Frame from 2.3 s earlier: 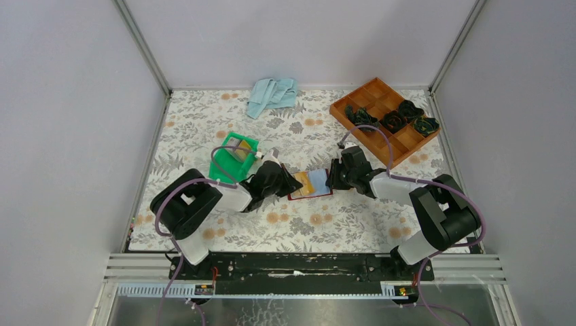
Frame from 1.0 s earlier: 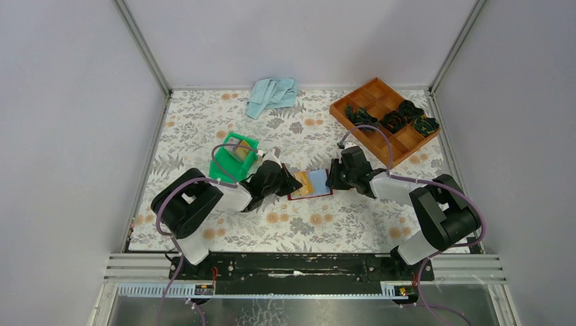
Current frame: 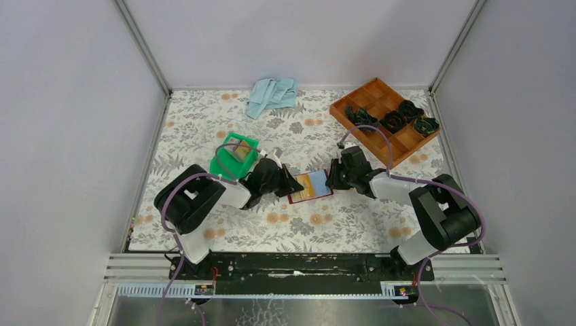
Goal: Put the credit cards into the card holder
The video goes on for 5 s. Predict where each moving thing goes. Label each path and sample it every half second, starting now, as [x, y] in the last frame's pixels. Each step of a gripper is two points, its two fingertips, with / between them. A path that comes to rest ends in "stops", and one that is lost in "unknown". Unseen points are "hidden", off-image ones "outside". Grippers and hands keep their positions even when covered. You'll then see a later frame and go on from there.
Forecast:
robot's right gripper: [326, 184]/[331, 184] [326, 183]/[331, 183] [325, 183]/[330, 183] [325, 183]/[330, 183] [323, 185]/[328, 184] [329, 186]/[333, 185] [321, 179]/[324, 179] [319, 179]/[320, 178] stops

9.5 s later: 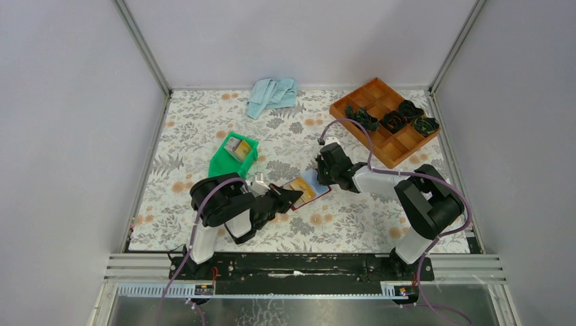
gold credit card: [301, 191] [302, 192] [304, 192] [306, 193] [307, 192] [309, 190] [310, 189] [311, 189] [311, 187] stops
robot's left gripper: [301, 190]/[301, 190] [301, 193]/[301, 193] [303, 193]/[303, 193] [305, 192]/[305, 192] [306, 192]/[306, 192] [308, 191]/[309, 190] [309, 191]/[315, 187] [303, 194]/[311, 190] [301, 192]/[303, 191] [304, 189]/[305, 189] [305, 188]/[306, 188]

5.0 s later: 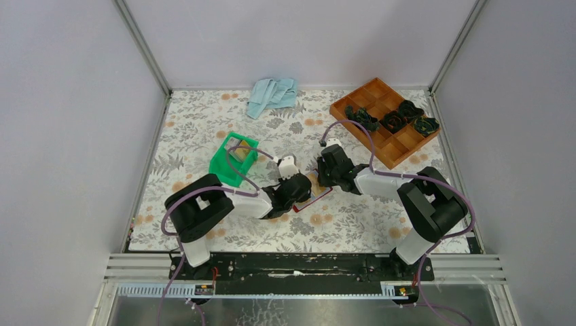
robot's left gripper: [305, 188]/[307, 188] [305, 187]/[307, 186] [298, 184]/[302, 183] [287, 201]/[291, 200] stops
robot's right gripper: [319, 180]/[323, 179] [319, 180]/[323, 180] [318, 183]/[327, 182] [319, 183]/[326, 182] [320, 184]/[325, 183] [320, 184]/[324, 184] [319, 187]/[323, 186] [318, 189]/[322, 189] [318, 189]/[322, 188] [311, 190]/[316, 189] [305, 193]/[309, 192]

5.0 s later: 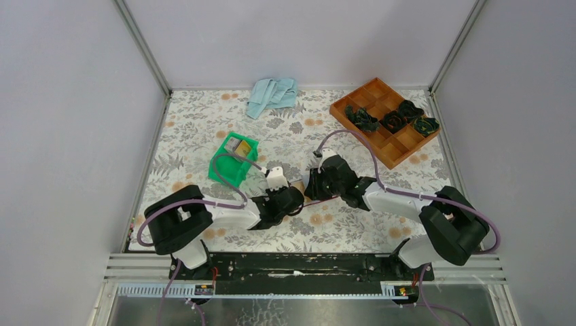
robot's left gripper: [290, 199]/[294, 198] [282, 203]/[286, 203] [275, 204]/[279, 203] [265, 185]/[279, 181] [237, 161]/[258, 152] [225, 137]/[248, 131] [227, 140]/[247, 140] [230, 146]/[247, 147] [230, 145]/[243, 146] [232, 144]/[239, 145] [234, 143]/[237, 144]
robot's right gripper: [305, 193]/[309, 192] [293, 198]/[311, 194] [291, 197]/[310, 192] [288, 181]/[308, 174] [289, 161]/[309, 155] [287, 153]/[308, 147] [291, 153]/[311, 147] [292, 156]/[312, 151] [295, 159]/[315, 154] stops

